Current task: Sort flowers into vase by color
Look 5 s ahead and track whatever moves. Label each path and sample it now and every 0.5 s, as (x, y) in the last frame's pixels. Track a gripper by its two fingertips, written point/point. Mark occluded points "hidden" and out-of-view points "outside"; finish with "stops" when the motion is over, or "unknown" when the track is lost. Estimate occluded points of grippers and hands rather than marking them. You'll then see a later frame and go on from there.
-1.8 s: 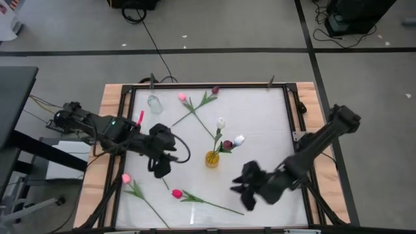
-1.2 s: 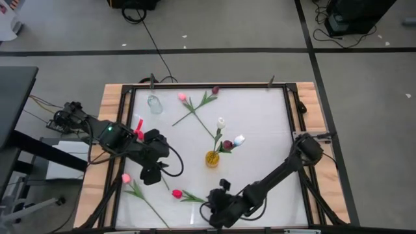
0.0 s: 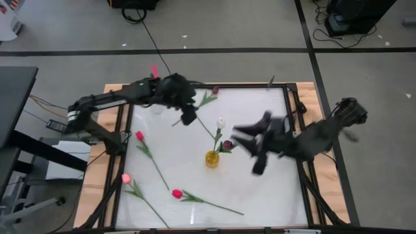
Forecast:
dark purple tulip: (200, 104) (200, 104) (200, 104) (199, 102) (204, 96) (214, 86) (219, 79) (224, 72) (222, 86) (218, 105) (212, 128)
pink tulip: (194, 112) (194, 112) (194, 112) (194, 112) (196, 107) (193, 112) (194, 120) (195, 128) stops
robot's left gripper: (195, 103)/(198, 109) (202, 94)/(205, 99) (201, 100)/(204, 104) (201, 102)/(201, 102) (207, 90)/(207, 90) (214, 82)/(214, 82) (222, 74)/(222, 75) (223, 78)/(223, 78) (223, 78)/(222, 81) (198, 76)/(198, 81) (197, 90)/(197, 96)
robot's right gripper: (231, 137)/(233, 129) (260, 83)/(264, 78) (251, 73)/(256, 70) (246, 73)/(251, 70) (248, 82)/(253, 79) (242, 92)/(247, 89) (230, 76)/(236, 71) (221, 74)/(226, 68) (223, 73)/(224, 72) (223, 100)/(223, 99) (205, 132)/(205, 132)

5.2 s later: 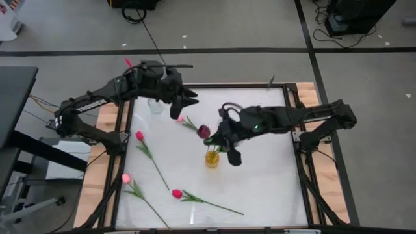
dark purple tulip: (209, 140) (211, 139) (213, 136) (210, 142) (212, 146) (215, 153) (222, 160) stops
robot's left gripper: (197, 96)/(198, 102) (196, 102)/(197, 108) (195, 100)/(197, 106) (194, 98)/(196, 104) (194, 99)/(196, 104) (184, 109)/(187, 113) (163, 133)/(169, 136) (165, 161)/(172, 163) (158, 144)/(165, 147) (174, 115)/(179, 118) (180, 104)/(186, 105)
robot's right gripper: (205, 142)/(205, 142) (210, 139)/(209, 139) (210, 139)/(210, 138) (207, 145)/(207, 144) (211, 150)/(211, 141) (218, 137)/(219, 122) (234, 116)/(236, 105) (233, 122)/(235, 109) (240, 118)/(242, 105) (241, 115)/(242, 103) (247, 79)/(252, 71)

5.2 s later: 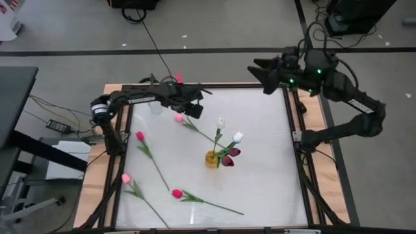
pink tulip: (196, 129) (196, 129) (196, 129) (195, 129) (195, 121) (178, 89) (167, 63) (168, 51) (158, 58) (150, 66) (145, 70)
robot's left gripper: (183, 108)/(188, 110) (194, 121)/(199, 120) (195, 132)/(200, 130) (196, 130)/(199, 129) (196, 124)/(196, 124) (182, 90)/(182, 90) (167, 56)/(167, 56) (171, 52)/(171, 52) (163, 70)/(163, 70) (148, 71)/(148, 71) (144, 71)/(144, 71)
robot's right gripper: (248, 68)/(253, 61) (251, 72)/(256, 64) (255, 69)/(259, 60) (256, 70)/(259, 61) (256, 70)/(259, 60) (256, 62)/(260, 53) (253, 51)/(258, 43) (239, 57)/(244, 50) (238, 53)/(243, 47) (234, 56)/(238, 50) (233, 57)/(237, 51)

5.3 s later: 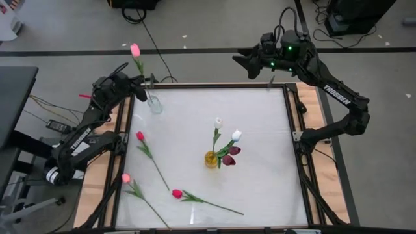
pink tulip: (141, 196) (141, 196) (141, 196) (141, 196) (141, 196) (141, 196) (141, 196) (141, 196) (142, 196) (148, 192) (149, 193)
robot's left gripper: (144, 75)/(144, 76) (141, 81)/(147, 83) (130, 105)/(137, 104) (142, 120)/(147, 118) (153, 148)/(160, 149) (140, 184)/(147, 185) (139, 199)/(145, 203) (141, 207)/(149, 209) (144, 206)/(151, 207) (149, 200)/(156, 201) (144, 194)/(151, 195)
robot's right gripper: (233, 57)/(237, 51) (233, 58)/(237, 51) (234, 58)/(238, 53) (234, 65)/(239, 58) (236, 66)/(241, 60) (236, 67)/(241, 61) (236, 67)/(241, 61) (236, 68)/(240, 63) (236, 72)/(239, 66) stops

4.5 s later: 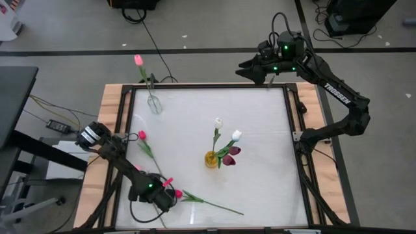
pink tulip: (148, 192) (149, 193) (150, 192) (155, 188) (160, 148) (159, 107) (157, 68) (161, 58) (142, 74) (142, 77) (143, 80)
robot's left gripper: (149, 200)/(156, 201) (144, 194)/(151, 195) (149, 194)/(155, 195) (153, 193)/(153, 193) (159, 161)/(160, 161) (152, 103)/(152, 103) (157, 76)/(158, 76) (163, 65)/(163, 65) (146, 76)/(146, 76) (142, 76)/(142, 76) (140, 84)/(145, 85)

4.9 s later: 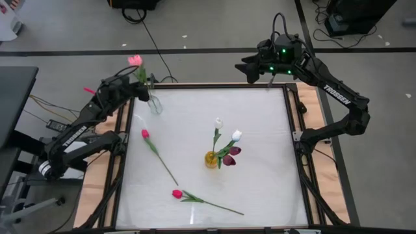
red tulip: (156, 152) (156, 152) (156, 152) (156, 152) (156, 152) (156, 152) (157, 152) (156, 138) (151, 103) (148, 76) (149, 61)
robot's left gripper: (140, 81)/(144, 82) (137, 105)/(144, 103) (148, 128)/(156, 126) (163, 145)/(170, 143) (159, 153)/(166, 151) (153, 155)/(161, 153) (157, 155)/(161, 154) (167, 149)/(168, 149) (170, 117)/(170, 117) (147, 78)/(147, 78) (155, 68)/(155, 69)
robot's right gripper: (235, 66)/(241, 60) (235, 68)/(240, 62) (235, 71)/(240, 65) (237, 75)/(242, 68) (237, 80)/(242, 73) (238, 80)/(242, 73) (239, 81)/(243, 73) (238, 78)/(242, 69) (237, 77)/(242, 70) (232, 75)/(236, 69) (231, 76)/(235, 70)

